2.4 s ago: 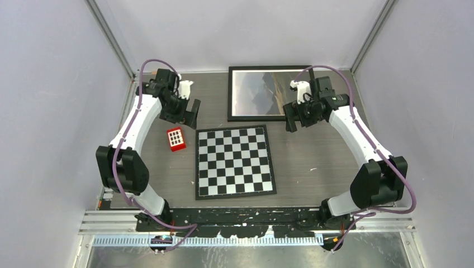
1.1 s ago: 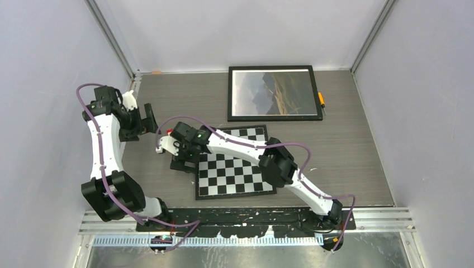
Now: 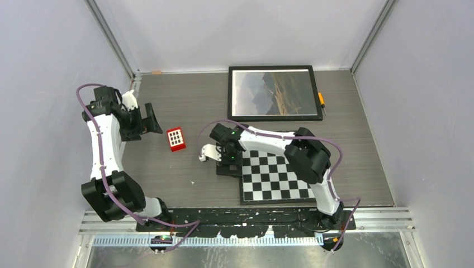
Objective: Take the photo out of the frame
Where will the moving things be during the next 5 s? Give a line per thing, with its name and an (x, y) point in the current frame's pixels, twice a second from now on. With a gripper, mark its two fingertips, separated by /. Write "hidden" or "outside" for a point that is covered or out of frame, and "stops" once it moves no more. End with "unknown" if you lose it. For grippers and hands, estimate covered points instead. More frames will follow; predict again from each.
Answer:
black and white chessboard: (278, 167) (307, 167) (336, 168) (344, 169) stops
picture frame with landscape photo: (273, 93) (273, 93) (273, 93) (273, 93) (273, 93) (273, 93) (273, 93) (262, 96) (251, 99) (245, 101) (240, 102)
robot's left gripper: (141, 138)/(161, 131) (143, 138)/(163, 131) (147, 137)/(167, 132) (166, 133)/(186, 134) (197, 108)/(216, 111) (217, 99)/(235, 101) (218, 101)/(235, 104) (210, 106)/(226, 107) (189, 115)/(205, 115) (185, 117)/(202, 117) (185, 120)/(203, 119)
robot's right gripper: (236, 176)/(235, 157) (265, 178)/(262, 159) (292, 176)/(289, 157) (300, 175)/(299, 156) (281, 125)/(293, 113) (288, 110)/(304, 107) (288, 112)/(305, 109) (289, 112)/(306, 109) (287, 109)/(304, 108) (281, 109)/(297, 112) (272, 124)/(286, 125)

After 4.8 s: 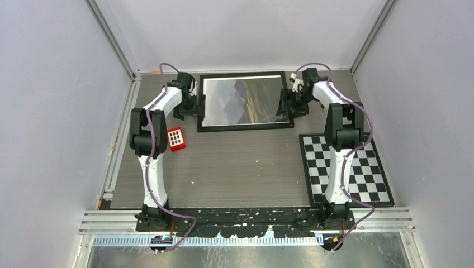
picture frame with landscape photo: (244, 101) (236, 102) (236, 102) (236, 103) (236, 104) (235, 119) (234, 127) (234, 127) (235, 129) (240, 133) (242, 134)
robot's left gripper: (184, 119)/(203, 119) (186, 120)/(204, 119) (188, 108)/(206, 111) (241, 99)/(256, 109) (253, 113)/(265, 127) (243, 137)/(249, 154) (224, 155)/(228, 171) (198, 154)/(215, 158) (199, 157)/(217, 158) (202, 148)/(220, 146) (206, 128)/(224, 128)
robot's right gripper: (276, 116)/(291, 118) (261, 147)/(274, 147) (254, 148)/(266, 144) (287, 108)/(301, 112) (295, 104)/(309, 110) (296, 96)/(311, 102) (278, 108)/(294, 111) (266, 107)/(282, 107) (261, 117)/(275, 115) (268, 135)/(281, 134) (265, 156)/(279, 158)

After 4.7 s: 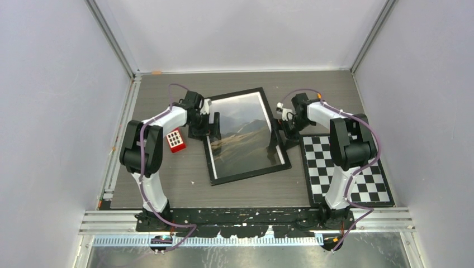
picture frame with landscape photo: (244, 135) (241, 133) (241, 133) (241, 133) (241, 133) (236, 129) (233, 130) (233, 127) (236, 124) (248, 115) (257, 105)
robot's left gripper: (204, 139)/(221, 138) (205, 129)/(222, 131) (238, 150)/(244, 170) (248, 165)/(248, 182) (248, 172)/(248, 175) (250, 162)/(251, 165) (251, 159)/(252, 163) (254, 157)/(255, 161) (248, 130)/(258, 147) (221, 108)/(240, 121) (210, 82)/(234, 85)
robot's right gripper: (269, 149)/(283, 149) (264, 155)/(279, 157) (270, 134)/(285, 140) (277, 133)/(290, 142) (276, 136)/(289, 144) (270, 135)/(281, 147) (265, 132)/(270, 141) (264, 137)/(268, 146) (267, 129)/(270, 132) (278, 121)/(282, 123) (280, 116)/(285, 116)

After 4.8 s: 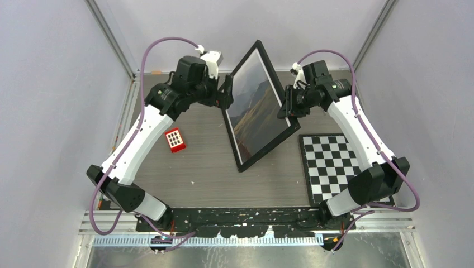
picture frame with landscape photo: (257, 106) (257, 104) (256, 102) (251, 104) (244, 107) (239, 110) (234, 120) (237, 134) (240, 143) (240, 146) (239, 148)
robot's left gripper: (210, 93)/(233, 100) (220, 77)/(244, 74) (211, 79)/(232, 70) (215, 80)/(231, 65) (221, 88)/(232, 75) (223, 92)/(226, 88) (213, 110)/(216, 107) (208, 125)/(210, 122) (210, 134)/(213, 132) (209, 137)/(213, 134) (202, 142)/(214, 137)
robot's right gripper: (280, 116)/(285, 117) (275, 114)/(281, 113) (272, 112)/(278, 109) (263, 113)/(268, 109) (255, 117)/(260, 112) (244, 125)/(251, 118) (229, 149)/(245, 128) (246, 115)/(263, 107) (259, 101)/(273, 106) (260, 72)/(268, 88) (268, 53)/(272, 74)

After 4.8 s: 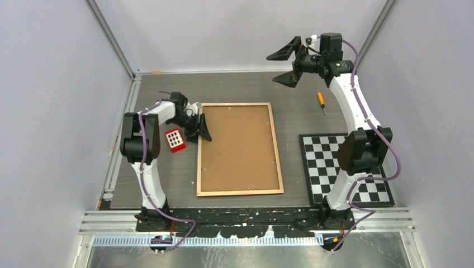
orange-handled screwdriver: (321, 102) (321, 102) (321, 102) (321, 102) (321, 102) (321, 102) (322, 102) (322, 101) (301, 84) (247, 98) (232, 123)
robot's left gripper: (203, 143)/(211, 140) (193, 134)/(209, 130) (186, 108)/(204, 107) (175, 101)/(194, 104) (166, 100)/(186, 103) (165, 104)/(185, 106) (164, 103)/(185, 105) (164, 98)/(185, 99) (179, 96)/(197, 98) (195, 101)/(204, 109) (215, 120)/(217, 138)
robot's right gripper: (267, 59)/(272, 79) (272, 47)/(275, 68) (293, 52)/(296, 73) (300, 71)/(315, 81) (314, 88)/(333, 92) (317, 101)/(333, 102) (319, 109)/(328, 110) (324, 113)/(324, 113) (301, 92)/(301, 92) (252, 113)/(252, 113) (235, 142)/(235, 142)

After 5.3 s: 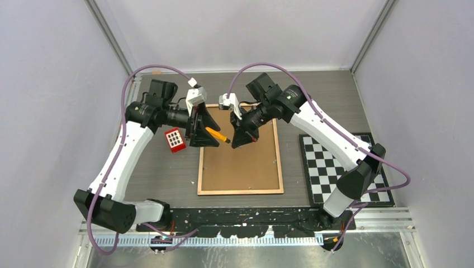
picture frame with landscape photo: (240, 148) (240, 148) (240, 148) (240, 148) (240, 148) (240, 148) (239, 147) (238, 140) (238, 135) stops
orange-handled screwdriver: (223, 138) (223, 138) (221, 137) (208, 135) (194, 154) (189, 161) (186, 158) hidden hidden hidden hidden
robot's left gripper: (220, 130)/(220, 143) (222, 136)/(222, 142) (223, 137)/(223, 139) (210, 132)/(211, 133) (195, 155)/(196, 157) (192, 164)/(194, 167) (190, 158)/(192, 160) (192, 149)/(194, 151) (195, 142)/(197, 143) stops
robot's right gripper: (233, 145)/(233, 145) (231, 145)/(231, 144) (230, 145)/(230, 145) (243, 136)/(249, 128) (257, 173)/(264, 158) (262, 191)/(266, 173) (260, 194)/(262, 179) (253, 179)/(254, 176) (251, 177)/(252, 173) stops

